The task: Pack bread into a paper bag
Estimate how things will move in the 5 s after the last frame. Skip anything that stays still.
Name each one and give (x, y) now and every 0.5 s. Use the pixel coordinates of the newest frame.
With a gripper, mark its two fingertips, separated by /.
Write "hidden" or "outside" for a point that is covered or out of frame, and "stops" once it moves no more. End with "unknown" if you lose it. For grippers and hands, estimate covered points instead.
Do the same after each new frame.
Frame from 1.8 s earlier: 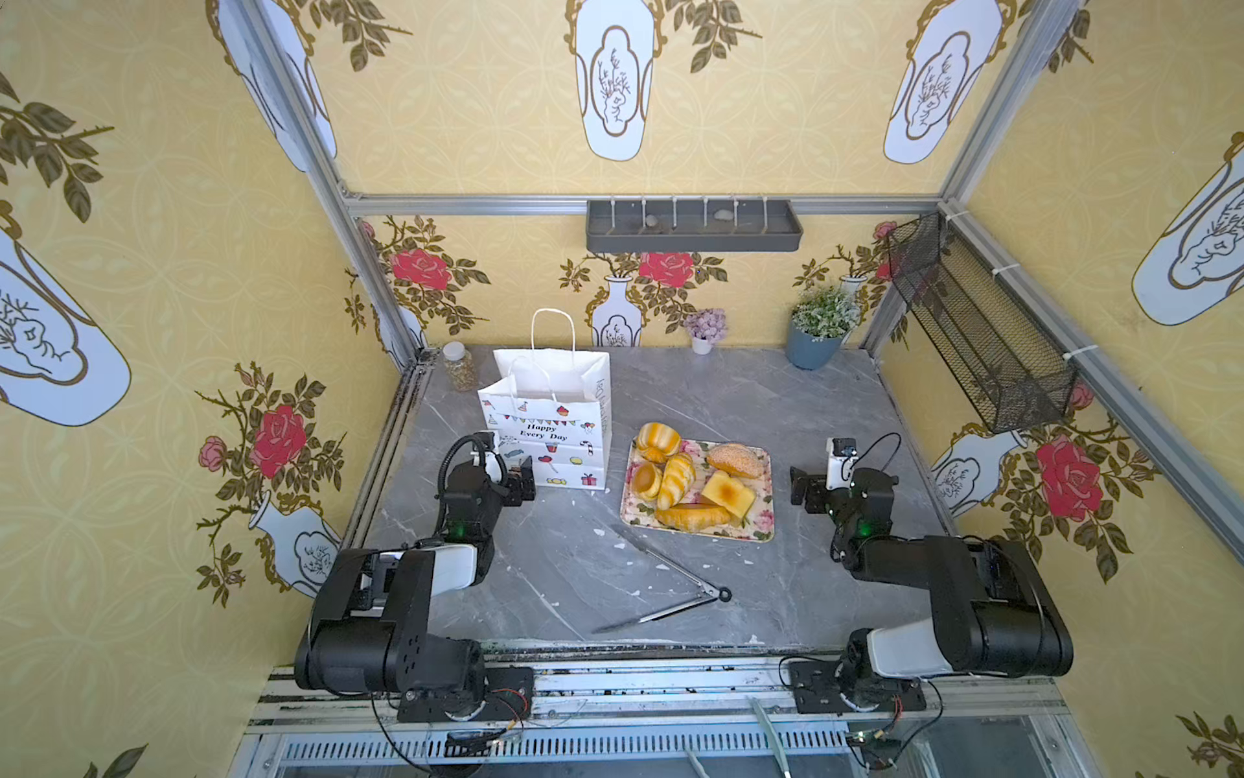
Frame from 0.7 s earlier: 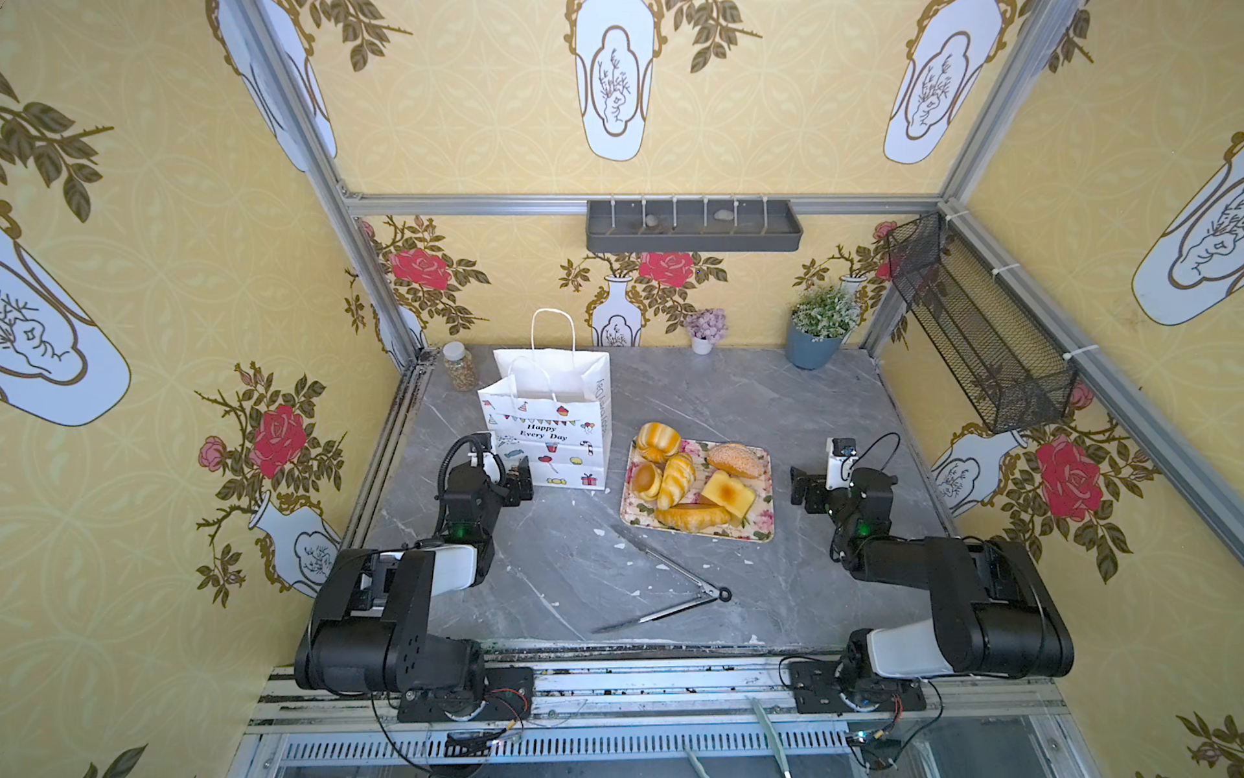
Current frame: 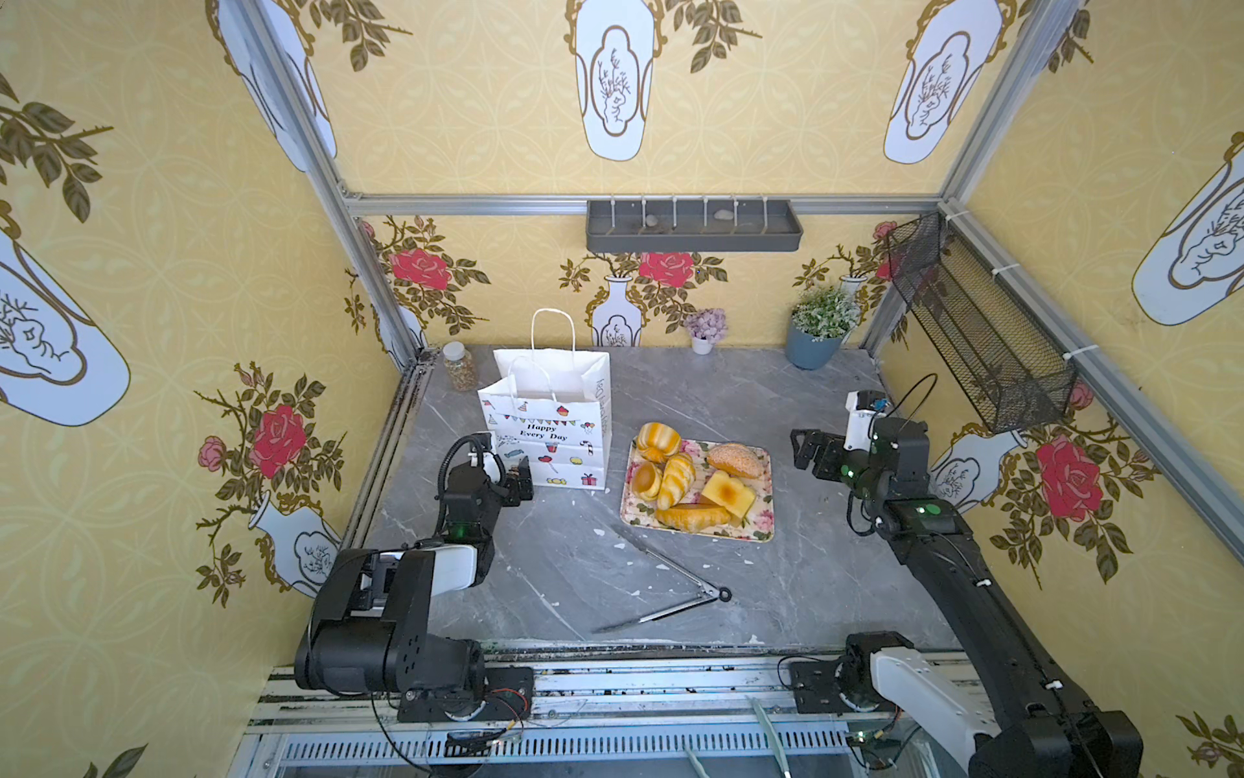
metal tongs: (667, 583) (667, 583) (667, 583) (667, 583) (663, 575) (706, 514) (804, 483) (836, 487) (808, 475) stops
robot's right gripper: (793, 433)/(839, 442) (718, 484)/(760, 469) (674, 576)/(703, 537) (661, 585)/(682, 555) (669, 568)/(670, 565) (707, 498)/(710, 496) (863, 469)/(867, 470) (854, 494)/(858, 496) (822, 465)/(850, 477) (796, 470)/(843, 483) (787, 492)/(835, 497)

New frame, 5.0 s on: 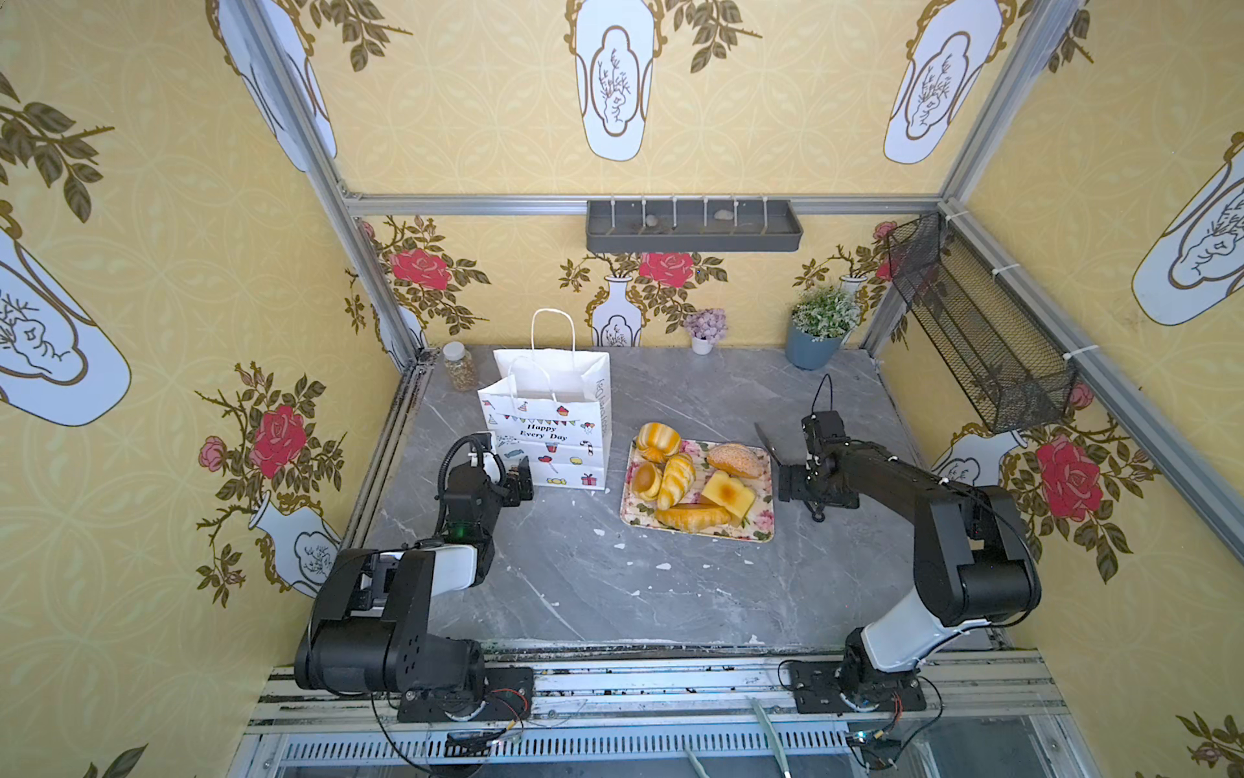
metal tongs: (801, 471) (801, 471) (808, 472) (817, 472) (794, 487) (767, 508) (764, 529) (760, 550) (752, 548) (745, 548) (744, 556)
robot's left gripper: (480, 459)/(526, 459) (480, 459)/(526, 459) (480, 459)/(526, 459) (480, 459)/(526, 459) (470, 449)/(517, 445) (468, 431)/(520, 420) (434, 488)/(487, 463) (457, 494)/(510, 475) (466, 490)/(518, 474) stops
robot's right gripper: (787, 492)/(835, 497) (784, 478)/(830, 482) (790, 471)/(819, 475) (811, 481)/(817, 482) (794, 479)/(801, 481) (754, 516)/(762, 517) (741, 543)/(748, 544) (754, 561)/(761, 560) (746, 574)/(753, 571) (743, 545)/(750, 541) (736, 564)/(744, 563)

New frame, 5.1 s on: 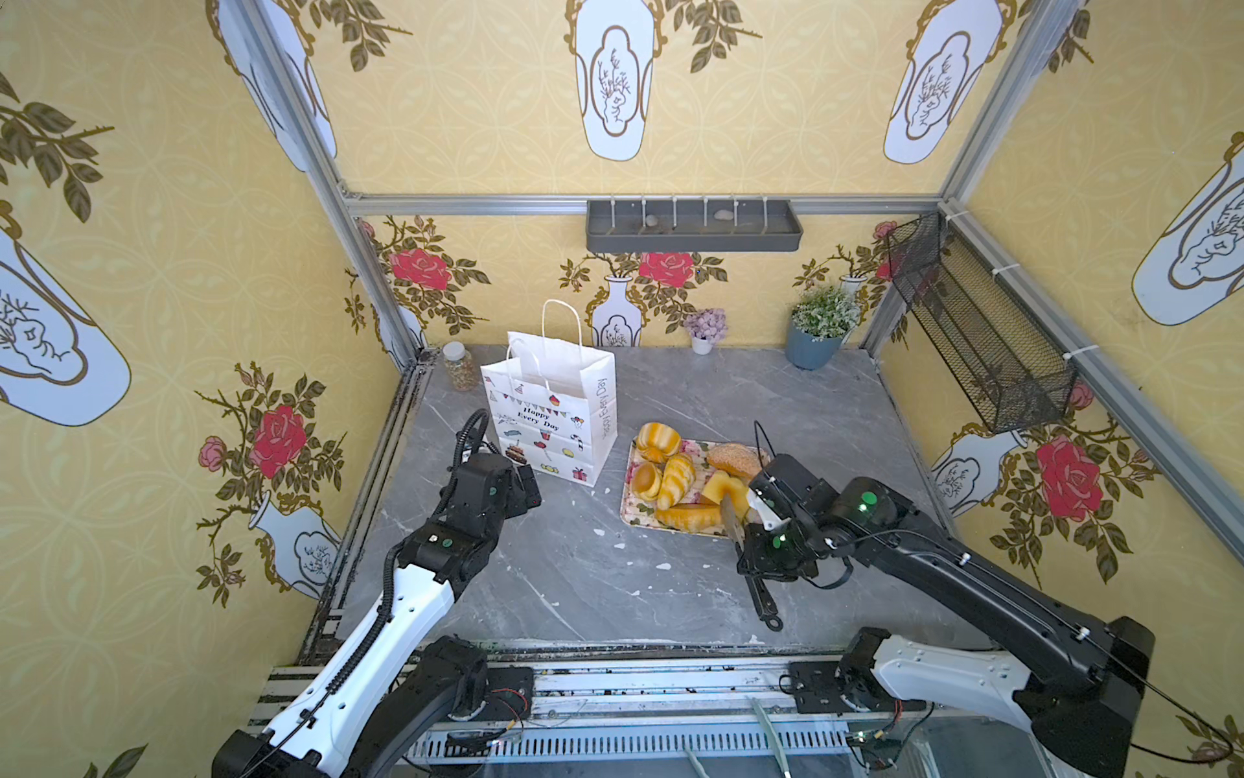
metal tongs: (748, 562) (724, 555) (715, 553) (721, 553) (728, 556) (726, 562) (721, 554) (719, 554) (716, 550) (714, 525) (699, 456)
long golden bread: (696, 517) (696, 517) (696, 517) (696, 517) (696, 517) (695, 517) (694, 517) (692, 516) (690, 512) (681, 487) (658, 409)
robot's right gripper: (741, 569)/(749, 570) (707, 555)/(713, 559) (710, 559)/(716, 564) (708, 546)/(720, 560) (719, 554)/(731, 569) (712, 554)/(725, 572) (707, 544)/(720, 565) (706, 543)/(718, 566) (707, 548)/(709, 552) (709, 524)/(714, 531) (689, 455)/(695, 461)

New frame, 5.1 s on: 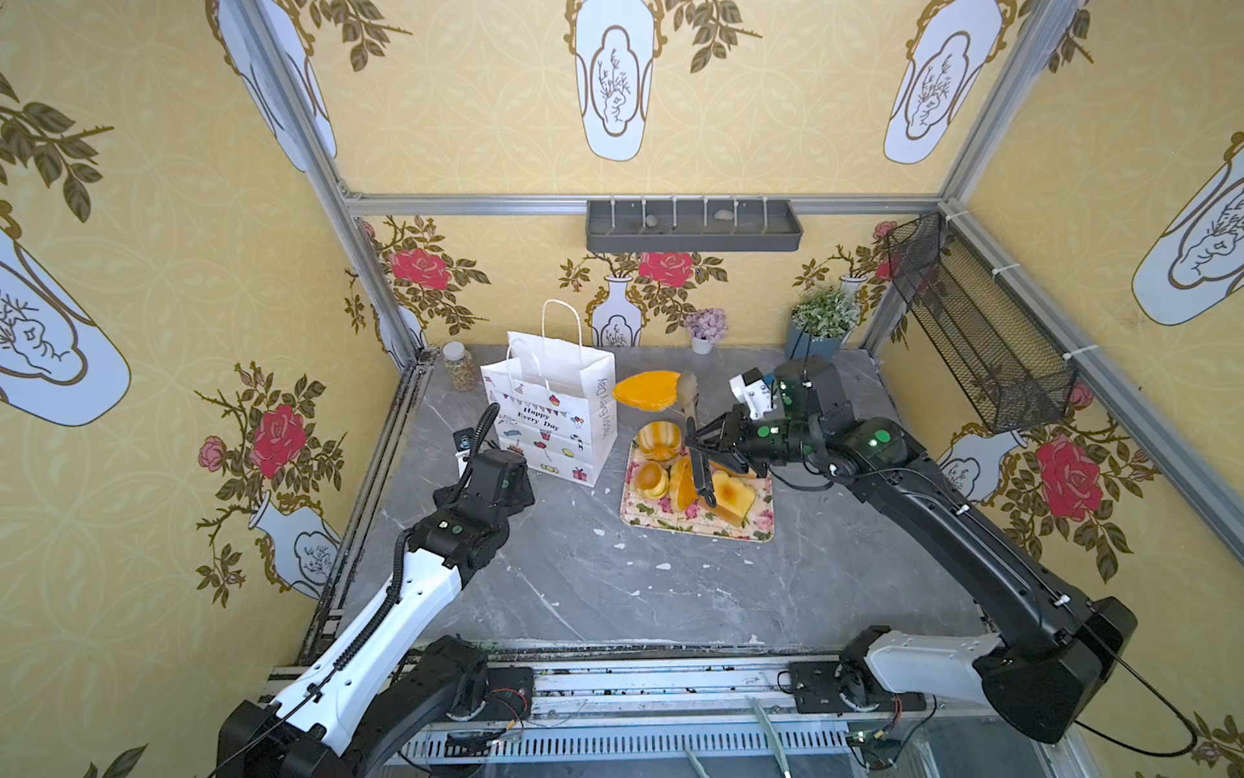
metal tongs: (696, 440) (663, 395) (626, 384) (615, 393) (608, 399) (616, 391) (610, 394) (608, 396) (608, 398) (645, 399) (721, 500)
long golden bread: (653, 391) (612, 348) (573, 343) (563, 359) (552, 366) (569, 360) (563, 361) (560, 363) hidden hidden hidden
robot's right gripper: (688, 441)/(693, 446) (653, 399)/(660, 403) (617, 394)/(625, 394) (602, 406)/(610, 403) (602, 411)/(610, 407) (619, 402)/(628, 398) (609, 407)/(617, 404) (604, 411)/(616, 406) (603, 411)/(622, 402) (639, 416)/(658, 409) (713, 512)/(733, 508)

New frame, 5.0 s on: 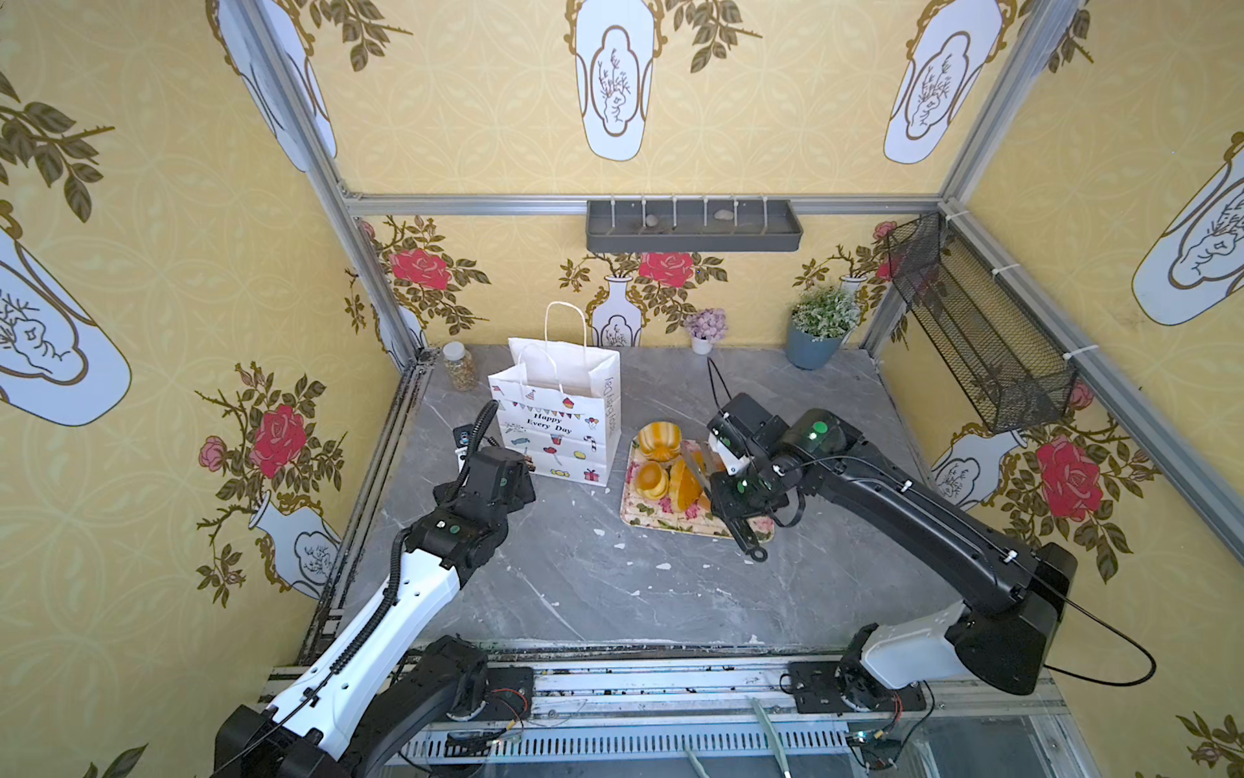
metal tongs: (721, 500) (713, 564) (702, 558) (699, 552) (704, 546) (709, 533) (695, 483) (671, 445) (632, 426) (651, 432) (636, 434)
striped oblong bread roll: (686, 482) (686, 482) (686, 482) (685, 482) (683, 480) (679, 465) (653, 406) (620, 365) (577, 350) (597, 354) (579, 366)
robot's right gripper: (713, 512)/(733, 508) (707, 576)/(727, 571) (695, 568)/(717, 560) (692, 563)/(714, 553) (711, 559)/(724, 552) (714, 538)/(722, 535) (713, 497)/(723, 494) (657, 451)/(665, 446) (631, 440)/(639, 436) (648, 446)/(657, 443) (634, 447)/(642, 444)

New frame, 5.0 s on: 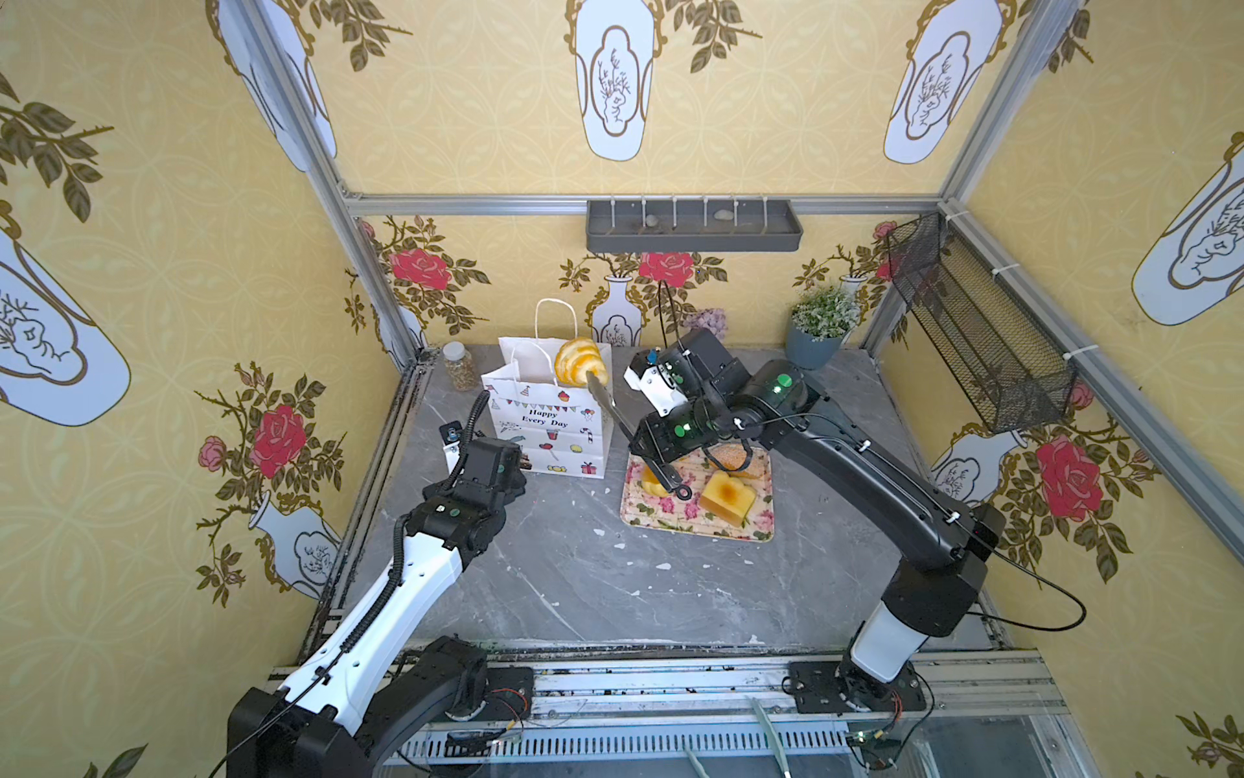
metal tongs: (636, 434) (622, 412) (616, 418) (620, 422) (622, 426) (630, 430) (624, 434) (618, 432) (646, 439) (705, 465) (715, 473)
striped oblong bread roll: (579, 366) (570, 344) (560, 352) (562, 358) (564, 364) (570, 368) (566, 375) (560, 377) (560, 393) hidden hidden
robot's right gripper: (634, 447)/(642, 444) (621, 425)/(628, 423) (613, 431)/(620, 429) (617, 435)/(624, 432) (619, 441)/(626, 438) (628, 444)/(635, 441) (622, 450)/(629, 447) (615, 446)/(630, 441) (631, 438)/(647, 433) (704, 478)/(721, 479) (705, 499)/(722, 501)

